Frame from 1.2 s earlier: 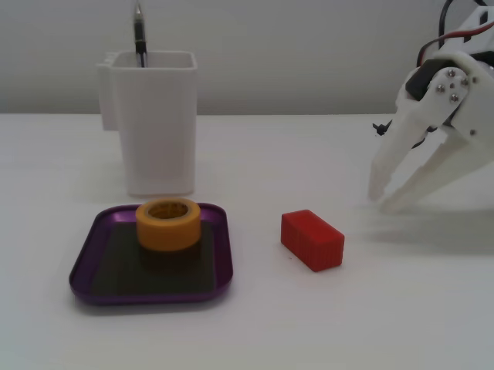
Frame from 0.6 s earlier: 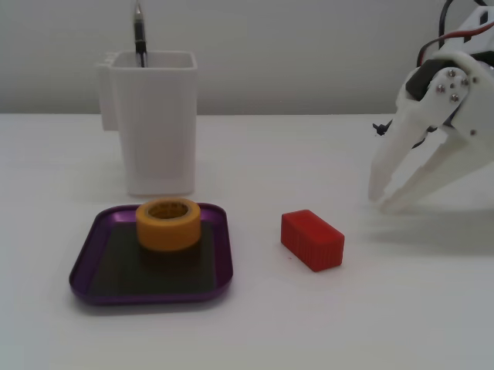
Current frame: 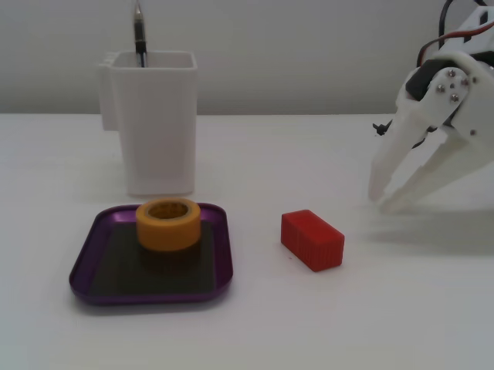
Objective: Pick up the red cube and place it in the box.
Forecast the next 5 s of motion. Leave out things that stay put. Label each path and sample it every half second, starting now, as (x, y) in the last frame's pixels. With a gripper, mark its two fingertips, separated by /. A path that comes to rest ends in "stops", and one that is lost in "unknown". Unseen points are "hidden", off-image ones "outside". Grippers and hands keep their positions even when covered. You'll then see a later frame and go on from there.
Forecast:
red block: (312, 240) (312, 240) (312, 240) (312, 240) (312, 240) (330, 229) (277, 148) (203, 183) (173, 244) (160, 251) (146, 258)
white gripper: (374, 199)/(382, 210) (337, 113)/(357, 128) (289, 128)/(376, 140) (280, 188)/(363, 187) (271, 247)/(350, 233) (298, 239)/(355, 221) (237, 154)/(293, 139) (161, 187)/(220, 175) outside outside outside

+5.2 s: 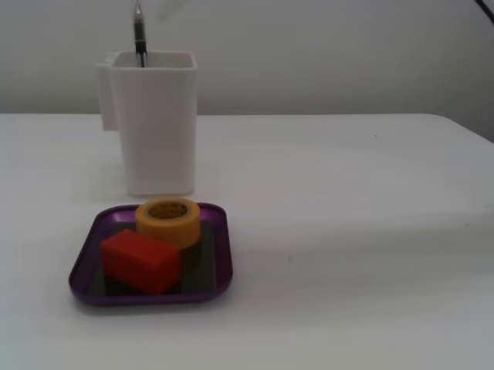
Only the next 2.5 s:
white gripper: outside outside outside (337, 165)/(370, 191) (337, 169)/(369, 197) (354, 184)/(372, 203)

